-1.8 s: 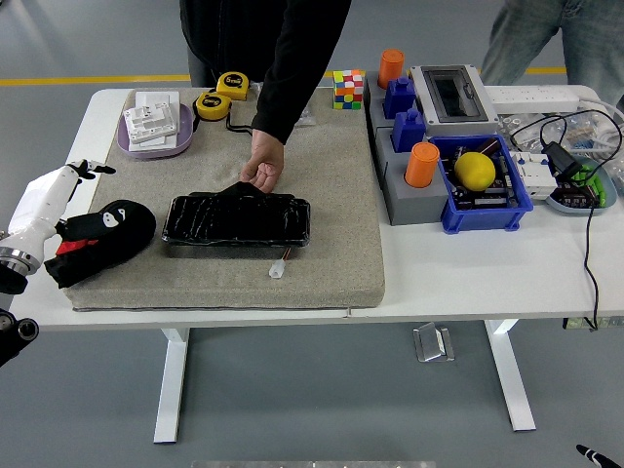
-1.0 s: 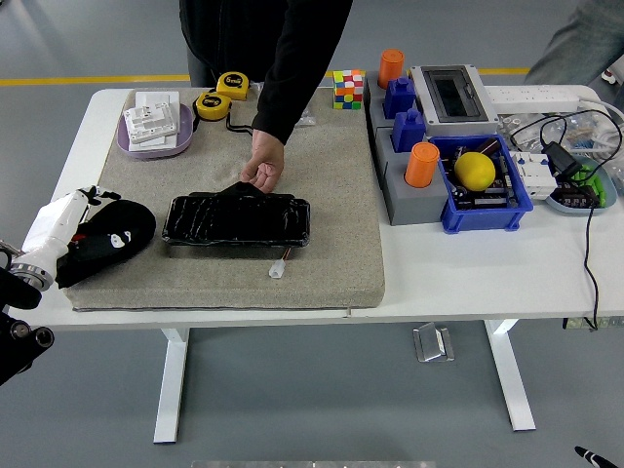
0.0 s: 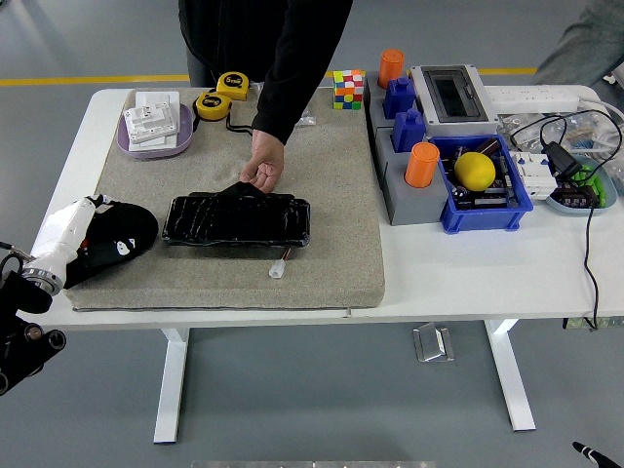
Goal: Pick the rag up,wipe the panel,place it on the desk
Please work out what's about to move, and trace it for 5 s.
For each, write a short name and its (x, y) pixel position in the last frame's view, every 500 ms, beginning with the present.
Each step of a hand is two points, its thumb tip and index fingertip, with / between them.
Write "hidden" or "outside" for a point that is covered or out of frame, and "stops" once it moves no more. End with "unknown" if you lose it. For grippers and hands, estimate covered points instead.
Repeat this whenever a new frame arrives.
black rag with red patch: (105, 244) (102, 246) (105, 241) (103, 234) (117, 223) (136, 213) (161, 212) (189, 217) (220, 220) (245, 223) (260, 225)
left robot hand: (134, 243)/(118, 205) (122, 240)/(111, 207) (123, 233)/(113, 201) (121, 227)/(110, 194) (135, 216)/(124, 183) (155, 207)/(144, 174) (179, 207)/(171, 173) (209, 214)/(203, 178) (240, 218)/(236, 181) (264, 222)/(264, 183) (279, 224)/(281, 185)
right robot hand: (587, 466)/(573, 445) (584, 466)/(576, 441) (584, 466)/(577, 439) (585, 466)/(577, 440) (588, 466)/(578, 443) (591, 466)/(580, 445) (593, 466)/(582, 446) (596, 466)/(585, 444) (600, 466)/(591, 441) (602, 464)/(592, 436) (603, 462)/(593, 434)
right hand of person in black: outside (147, 24)/(148, 32) outside outside outside outside outside outside outside (168, 13)/(173, 18) outside

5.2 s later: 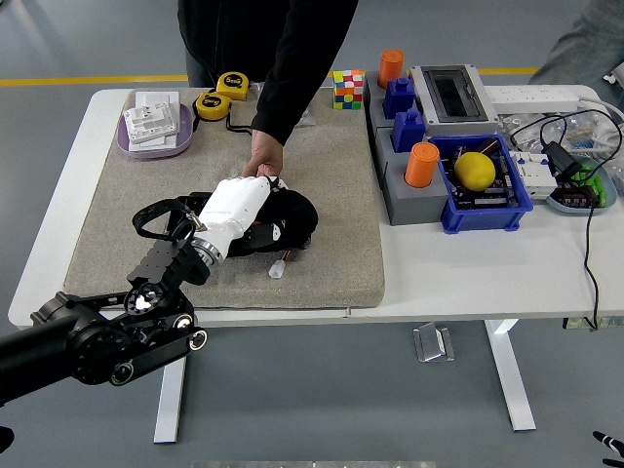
black rag with red patch: (265, 225) (260, 225) (242, 220) (228, 217) (206, 211) (185, 207) (166, 204) (160, 205) (178, 210) (207, 214) (226, 217)
left robot hand: (284, 224)/(286, 186) (279, 224)/(281, 186) (260, 218)/(260, 180) (249, 215)/(248, 177) (224, 207)/(222, 170) (204, 203)/(201, 166) (184, 200)/(181, 163) (178, 200)/(173, 164) (197, 205)/(192, 169) (227, 209)/(224, 173) (246, 213)/(244, 177)

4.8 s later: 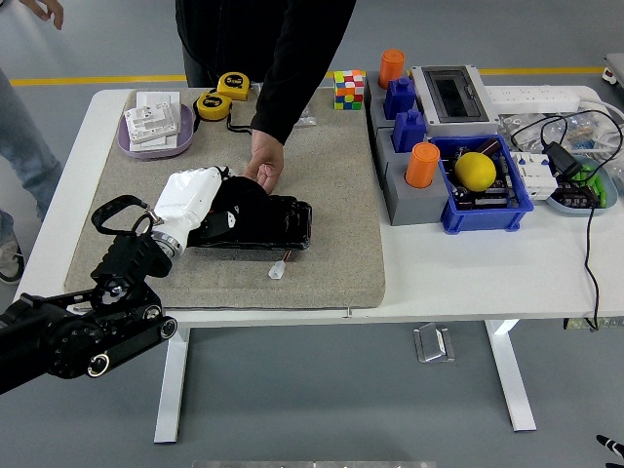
black rag with red patch: (217, 215) (239, 219) (260, 223) (266, 223) (252, 219) (229, 214) (209, 212) (184, 209) (165, 208) (167, 210) (198, 212)
left robot hand: (238, 212)/(235, 175) (259, 216)/(259, 179) (279, 220)/(281, 183) (286, 221)/(288, 183) (271, 216)/(273, 179) (249, 211)/(248, 174) (227, 207)/(225, 171) (203, 205)/(199, 168) (184, 203)/(179, 167) (185, 205)/(180, 169) (216, 207)/(213, 170)
human hand with wristwatch: (45, 18)/(59, 27) (43, 66)/(56, 77) (59, 97)/(71, 108) (75, 108)/(96, 121) (78, 112)/(107, 127) stops

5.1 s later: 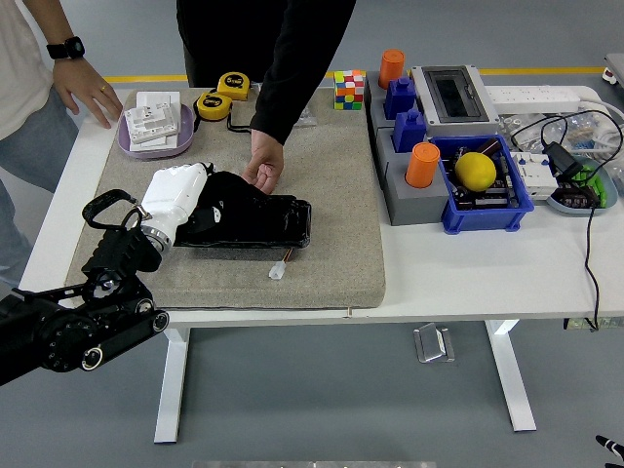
black rag with red patch: (205, 213) (233, 218) (262, 226) (274, 228) (252, 223) (225, 216) (196, 212) (168, 208) (137, 207) (112, 214) (104, 226)
left robot hand: (223, 207)/(220, 171) (253, 214)/(253, 178) (281, 224)/(285, 187) (294, 227)/(298, 191) (271, 221)/(273, 184) (245, 213)/(244, 176) (215, 207)/(212, 172) (187, 204)/(182, 168) (156, 200)/(148, 166) (131, 207)/(121, 174) (124, 218)/(113, 186)
human hand with wristwatch: (76, 112)/(108, 127) (76, 112)/(108, 127) (50, 115)/(66, 128) (9, 121)/(19, 127) outside outside outside outside outside outside outside

